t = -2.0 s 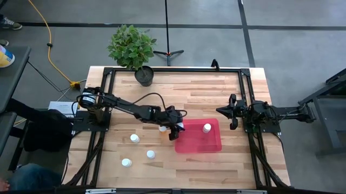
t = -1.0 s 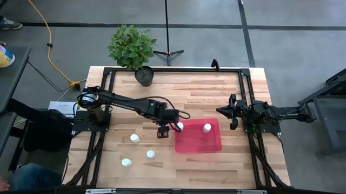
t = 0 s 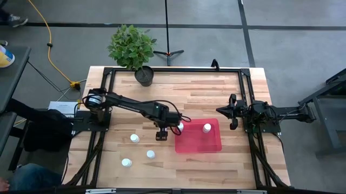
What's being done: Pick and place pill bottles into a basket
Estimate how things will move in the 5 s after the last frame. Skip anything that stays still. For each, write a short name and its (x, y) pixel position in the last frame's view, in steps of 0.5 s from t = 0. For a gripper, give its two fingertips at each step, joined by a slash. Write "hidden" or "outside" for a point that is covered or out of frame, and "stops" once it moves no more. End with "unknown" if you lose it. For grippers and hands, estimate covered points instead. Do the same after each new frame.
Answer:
robot's left gripper: (165, 121)/(165, 134) (164, 123)/(164, 135) (163, 124)/(163, 136) (164, 125)/(163, 135) (163, 128)/(162, 135) (162, 127)/(161, 134) (167, 125)/(166, 132) (172, 121)/(171, 128) (179, 120)/(178, 127) (186, 119)/(185, 127) (190, 120)/(189, 128)

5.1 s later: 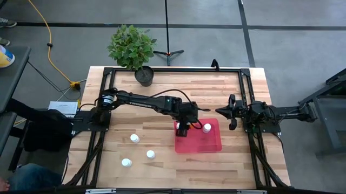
robot's left gripper: (191, 121)/(190, 128) (192, 123)/(191, 130) (192, 124)/(191, 131) (192, 123)/(191, 131) (192, 123)/(191, 132) (192, 121)/(190, 131) (191, 118)/(189, 129) (185, 114)/(184, 125) (165, 116)/(164, 127) (167, 114)/(168, 125) (166, 105)/(168, 117)

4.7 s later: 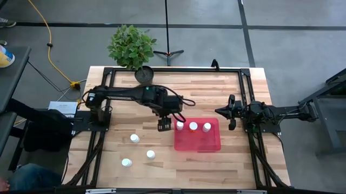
robot's left gripper: (167, 110)/(169, 121) (163, 99)/(165, 111) (150, 93)/(153, 104) (127, 101)/(130, 105) (130, 106)/(133, 113) (135, 106)/(136, 115) (141, 115)/(140, 125) (141, 121)/(138, 131) (136, 127)/(132, 136) (135, 132)/(130, 141) (137, 133)/(132, 142)

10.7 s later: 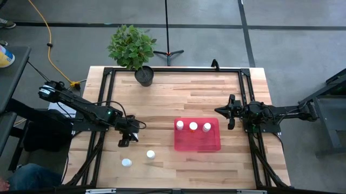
white pill bottle: (134, 137) (138, 135) (144, 132) (154, 129) (164, 126) (174, 123) (183, 126) (189, 127) (192, 126) (195, 126) (199, 126)
robot's left gripper: (136, 134)/(134, 141) (140, 132)/(139, 139) (148, 129)/(147, 137) (156, 124)/(156, 132) (164, 123)/(165, 130) (174, 118)/(175, 126) (188, 121)/(187, 129) (193, 122)/(192, 130) (196, 121)/(195, 129) (198, 122)/(196, 130) (203, 121)/(200, 128)

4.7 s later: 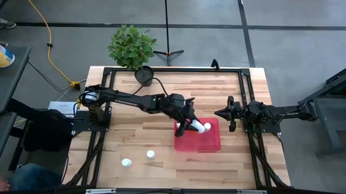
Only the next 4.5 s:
white pill bottle: (197, 126) (199, 126) (200, 126) (198, 127) (196, 129) (193, 130) (189, 129) (185, 126) (190, 122) (197, 122)
robot's left gripper: (200, 123)/(198, 130) (204, 123)/(199, 130) (204, 123)/(198, 130) (203, 124)/(198, 131) (200, 127)/(196, 133) (196, 128)/(193, 134) (191, 127)/(189, 133) (186, 124)/(185, 130) (192, 118)/(191, 126) (200, 121)/(198, 128)

